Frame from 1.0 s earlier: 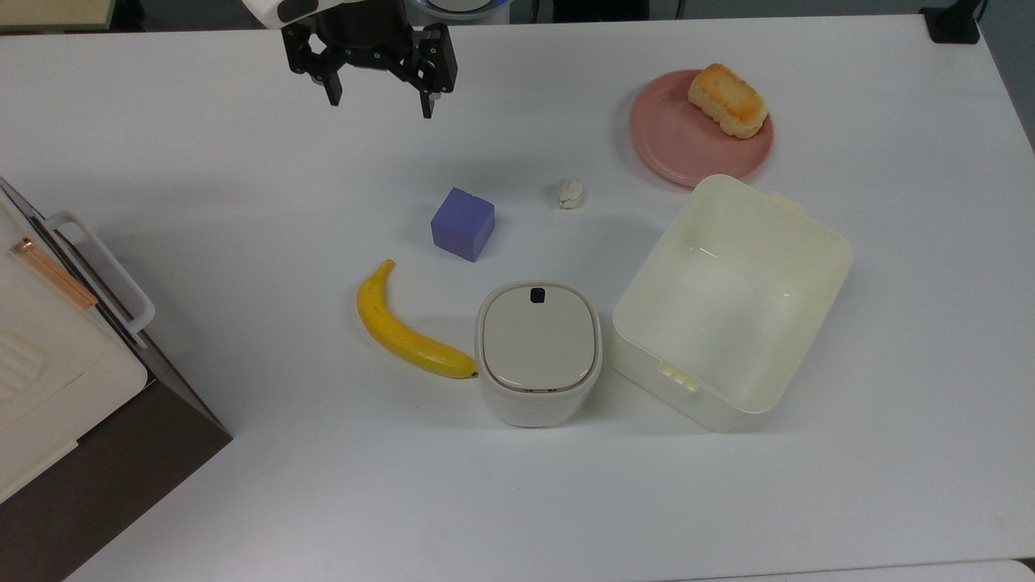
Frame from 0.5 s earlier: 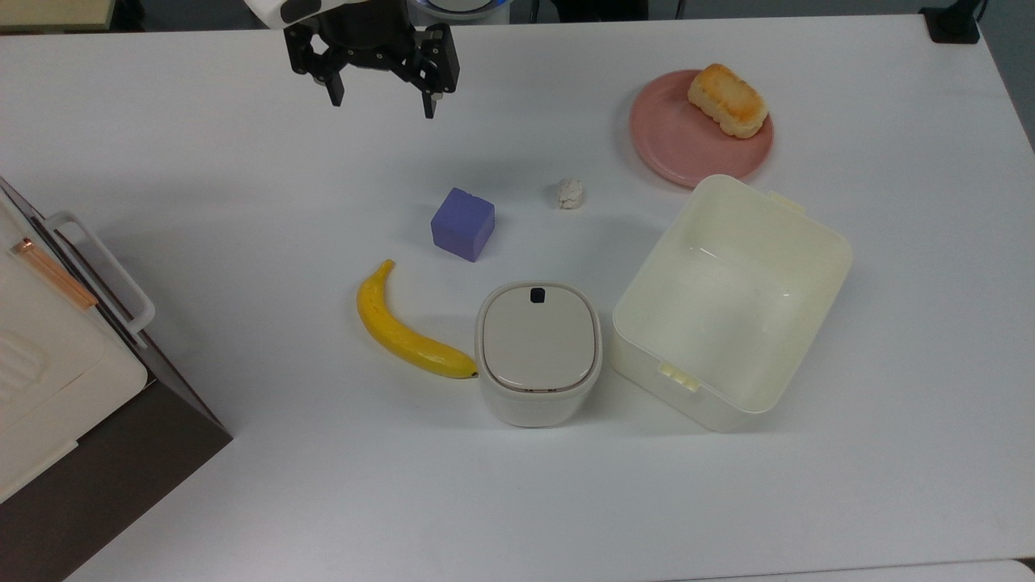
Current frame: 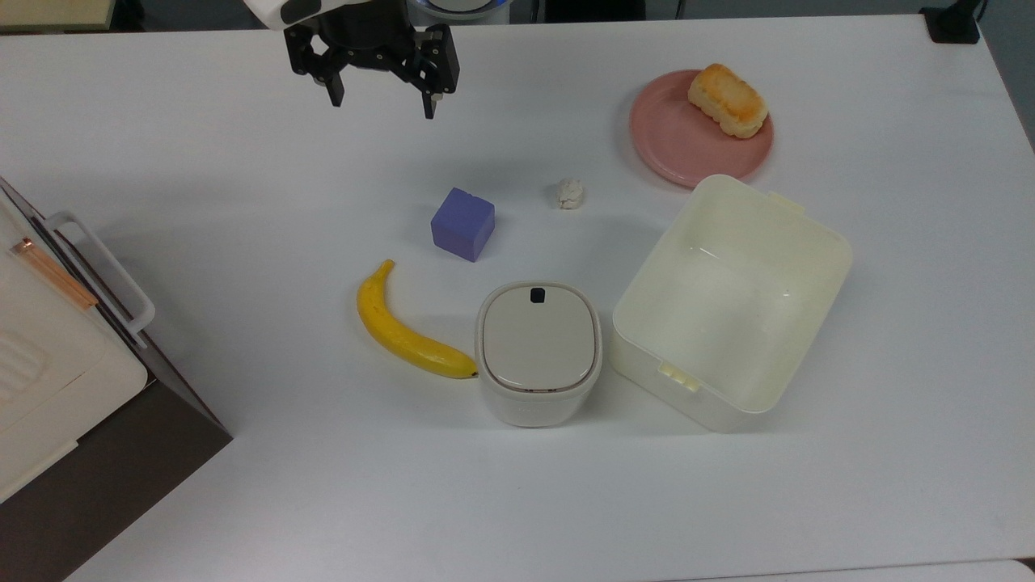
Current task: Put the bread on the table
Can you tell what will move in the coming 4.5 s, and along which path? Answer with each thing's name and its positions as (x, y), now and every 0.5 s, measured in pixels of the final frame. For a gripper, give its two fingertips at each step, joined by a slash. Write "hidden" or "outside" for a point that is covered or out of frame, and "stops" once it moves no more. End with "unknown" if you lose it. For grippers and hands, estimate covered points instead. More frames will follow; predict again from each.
toasted bread roll: (728, 100) (728, 100) (728, 100) (728, 100) (728, 100) (729, 99) (692, 109) (593, 139) (535, 173) (518, 189)
gripper: (339, 101)/(425, 111) (358, 103)/(445, 110) (543, 98)/(622, 81) (665, 105)/(731, 78) (723, 103)/(777, 73) (720, 112)/(767, 85) (726, 115)/(755, 98) (600, 148)/(637, 132) (453, 177)/(521, 159) (339, 129)/(422, 115)

